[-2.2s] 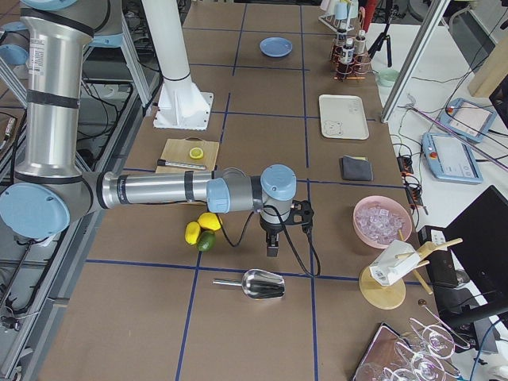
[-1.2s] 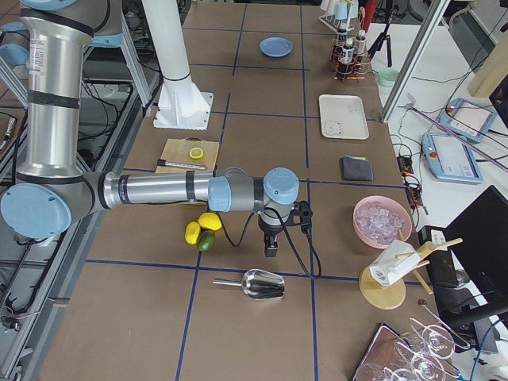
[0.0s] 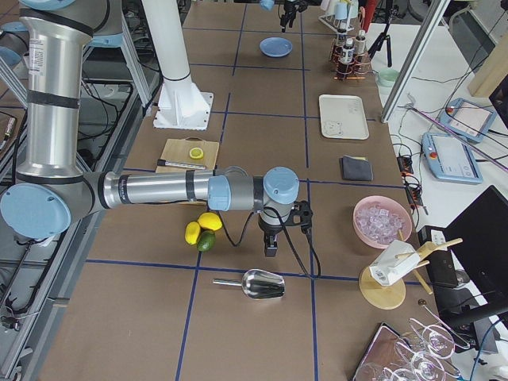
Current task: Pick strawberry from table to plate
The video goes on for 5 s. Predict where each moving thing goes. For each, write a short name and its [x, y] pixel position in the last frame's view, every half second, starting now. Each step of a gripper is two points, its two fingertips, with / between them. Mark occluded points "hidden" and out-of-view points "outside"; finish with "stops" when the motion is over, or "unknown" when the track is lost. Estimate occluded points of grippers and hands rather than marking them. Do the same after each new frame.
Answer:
blue plate: [275, 47] [275, 47] [275, 47] [275, 47] [275, 47] [277, 52] [279, 57] [278, 69] [272, 97] [269, 109] [270, 111]
robot's left gripper: [289, 30]/[282, 34] [286, 34]/[281, 39] [284, 38]/[278, 43] [282, 41]/[277, 45] [281, 42]/[277, 46] [279, 44]/[278, 45] [282, 44]/[282, 45] [276, 69]/[276, 69] [268, 95]/[268, 96] [267, 101]/[267, 102] [268, 101]/[268, 102]
robot's right gripper: [267, 224]/[268, 251] [267, 224]/[268, 251] [267, 224]/[268, 250] [267, 223]/[268, 250] [267, 223]/[268, 250] [268, 222]/[269, 248] [268, 217]/[270, 243] [268, 216]/[270, 242] [270, 214]/[273, 240] stops

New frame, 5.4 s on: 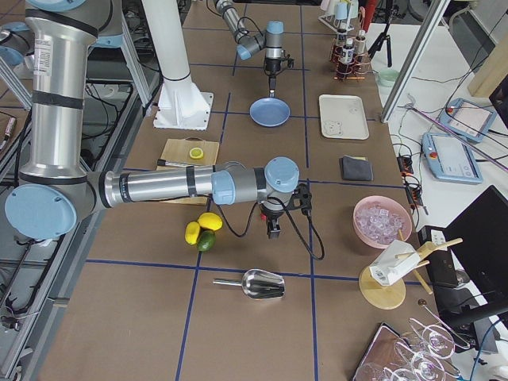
robot's left gripper: [272, 95]/[272, 97] [273, 92]/[274, 94] [273, 91]/[274, 93] [273, 91]/[274, 93] [273, 91]/[274, 93] [273, 91]/[273, 93] [273, 91]/[273, 92] [273, 90]/[273, 92] [275, 83]/[275, 85] [283, 64]/[281, 67] [287, 44]/[283, 48]
robot's right gripper: [266, 205]/[269, 230] [263, 203]/[264, 226] [263, 200]/[261, 218] [261, 201]/[258, 219] [263, 204]/[260, 221] [266, 208]/[264, 222] [266, 212]/[265, 219] [268, 199]/[266, 206] [276, 153]/[273, 159] [273, 115]/[270, 120] [274, 109]/[270, 113]

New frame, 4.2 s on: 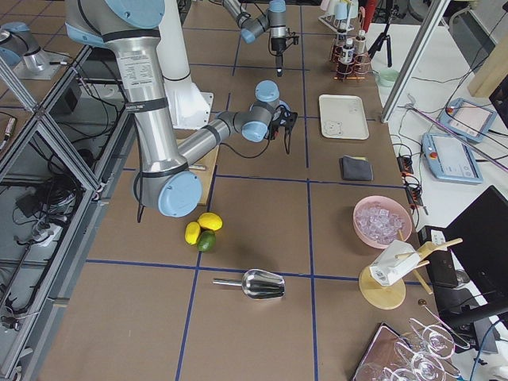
robot's left gripper: [279, 77]/[278, 79] [285, 55]/[281, 58] [288, 41]/[283, 45] [288, 40]/[283, 44] [288, 40]/[283, 44] [288, 40]/[283, 44] [288, 40]/[283, 44] [289, 35]/[284, 39] [298, 11]/[293, 17] outside outside
robot's right gripper: [275, 135]/[272, 141] [273, 109]/[270, 114] [272, 109]/[268, 113] [270, 110]/[267, 114] [271, 112]/[268, 116] [271, 112]/[268, 117] [273, 108]/[266, 119] [276, 103]/[268, 116] [276, 125]/[271, 141] [278, 171]/[278, 192] [268, 202]/[270, 227]

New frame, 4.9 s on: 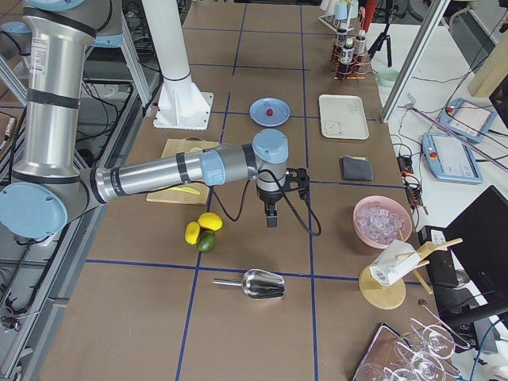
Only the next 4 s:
robot's left gripper: outside outside stops
robot's right gripper: [269, 199]/[271, 224] [263, 212]/[264, 238] [261, 215]/[262, 241] [261, 217]/[261, 243] [260, 218]/[260, 244] [261, 217]/[261, 243] stops

